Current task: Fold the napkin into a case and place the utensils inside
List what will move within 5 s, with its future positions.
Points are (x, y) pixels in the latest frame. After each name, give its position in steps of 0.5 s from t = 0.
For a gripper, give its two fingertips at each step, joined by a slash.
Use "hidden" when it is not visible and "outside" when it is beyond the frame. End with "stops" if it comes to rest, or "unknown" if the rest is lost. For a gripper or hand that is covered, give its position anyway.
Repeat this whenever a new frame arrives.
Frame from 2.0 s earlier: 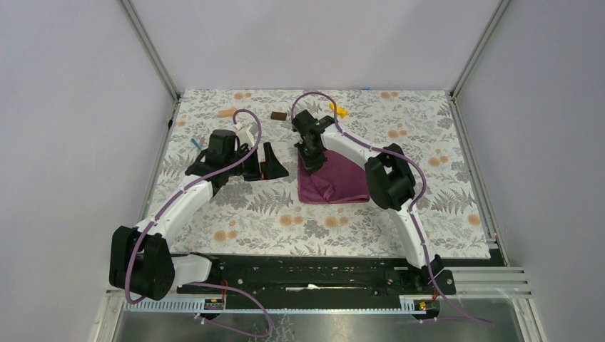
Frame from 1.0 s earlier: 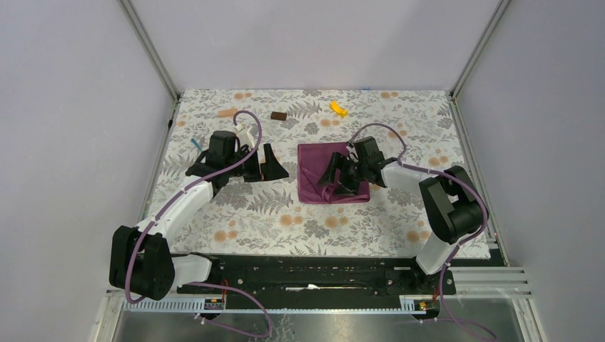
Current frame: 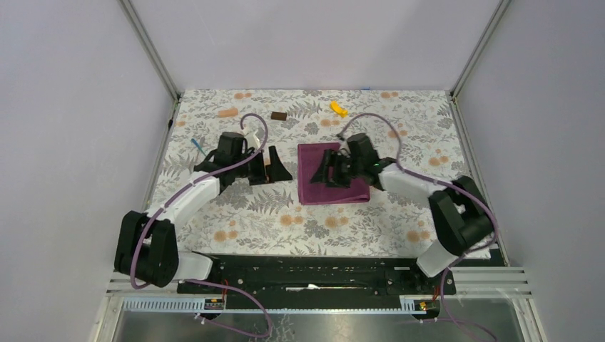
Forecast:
robot's left gripper: (276, 181)/(292, 178) (309, 193)/(311, 192) (312, 196)/(312, 196) (310, 194)/(310, 194) (310, 194)/(310, 194) (310, 194)/(311, 194) (323, 146)/(323, 146) (314, 148)/(314, 148) (307, 148)/(307, 148) (306, 148)/(307, 147) (303, 132)/(312, 126)
robot's right gripper: (312, 181)/(325, 184) (358, 190)/(360, 191) (349, 187)/(358, 192) (354, 193)/(363, 199) (355, 188)/(365, 196) (367, 175)/(377, 184) (361, 140)/(368, 151) (356, 130)/(362, 143) (352, 134)/(358, 146) (356, 128)/(368, 139) (339, 174)/(340, 174)

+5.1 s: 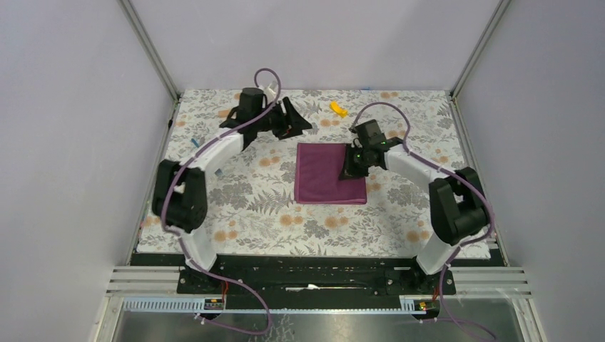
purple cloth napkin: (331, 174) (331, 174) (331, 174) (329, 177) (343, 188) (358, 184) stops
robot's left gripper: (302, 132)/(311, 126) (287, 164)/(298, 161) (274, 165)/(286, 163) (274, 179)/(286, 175) (278, 176)/(289, 173) (307, 183)/(320, 181) (314, 194)/(326, 192) (323, 205)/(326, 204) (320, 213)/(327, 211) (321, 216)/(326, 215) (322, 216)/(325, 216)
robot's right gripper: (340, 178)/(340, 178) (313, 185)/(313, 185) (306, 189)/(306, 189) (307, 194)/(307, 194) (344, 214)/(344, 214) (373, 192)/(373, 192) (374, 192)/(381, 194) (390, 202)/(403, 210) (389, 207)/(399, 215) (390, 208)/(398, 214) (388, 204)/(396, 210)

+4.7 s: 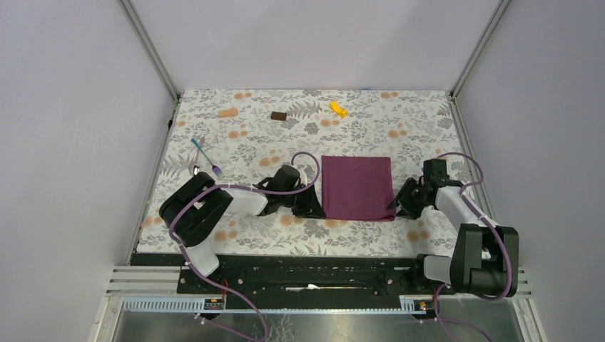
robot's right gripper: (388, 207)/(396, 214) (387, 205)/(395, 211) (390, 209)/(391, 210) (392, 208)/(393, 210) (393, 210)/(393, 210) (387, 206)/(387, 206) (363, 190)/(363, 190) (346, 183)/(346, 183) (328, 161)/(328, 161) stops

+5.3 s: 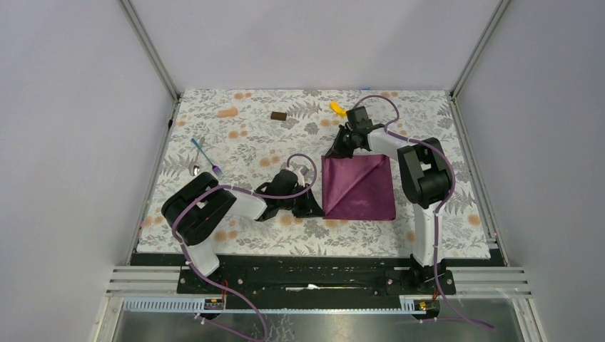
robot's left gripper: (323, 215)/(324, 214) (321, 215)/(326, 213) (315, 215)/(320, 214) (330, 202)/(331, 202) (330, 205)/(330, 205) (330, 205)/(330, 205) (330, 205)/(330, 205) (327, 206)/(332, 204) (327, 185)/(333, 183) (317, 188)/(325, 186) (331, 204)/(332, 203)
robot's right gripper: (327, 156)/(327, 156) (326, 157)/(326, 157) (323, 149)/(333, 153) (365, 147)/(367, 149) (373, 154)/(374, 155) (377, 152)/(380, 154) (379, 156)/(381, 157) (371, 145)/(376, 148) (376, 155)/(380, 157) (378, 160)/(383, 163) (352, 167)/(355, 170)

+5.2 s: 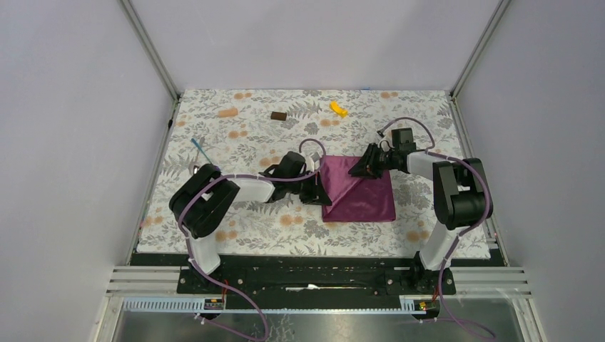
robot's left gripper: (332, 203)/(332, 203) (327, 215)/(327, 215) (327, 207)/(332, 206) (316, 201)/(323, 200) (305, 202)/(313, 202) (296, 198)/(306, 195) (283, 199)/(293, 194) stops
robot's right gripper: (349, 172)/(351, 174) (349, 177)/(351, 179) (355, 173)/(363, 177) (381, 209)/(381, 209) (386, 195)/(392, 197) (334, 205)/(354, 198) (334, 211)/(343, 207) (334, 216)/(340, 213) (333, 218)/(339, 214) (332, 220)/(339, 215) (338, 215)/(338, 215)

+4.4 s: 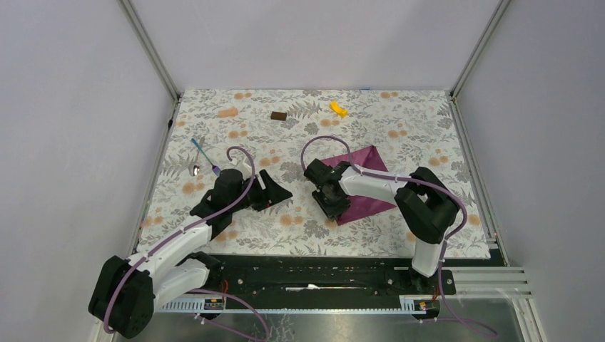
purple cloth napkin: (357, 184) (357, 184) (356, 184) (354, 184) (354, 184) (354, 184) (324, 184) (227, 189) (255, 213) (279, 203) (279, 203)
robot's left gripper: (281, 198)/(291, 193) (280, 198)/(290, 192) (284, 204)/(294, 192) (307, 198)/(314, 182) (314, 181)/(319, 171) (316, 173)/(319, 169) (297, 166)/(297, 166) (228, 147)/(228, 147) (281, 175)/(281, 175) (307, 167)/(317, 164) (289, 166)/(302, 164)
robot's right gripper: (332, 220)/(339, 215) (337, 216)/(338, 216) (337, 216)/(337, 216) (336, 213)/(336, 213) (336, 212)/(336, 212) (336, 212)/(336, 212) (316, 216)/(316, 216) (229, 220)/(229, 220) (291, 230)/(291, 230) (312, 227)/(315, 229) (310, 225)/(322, 225)

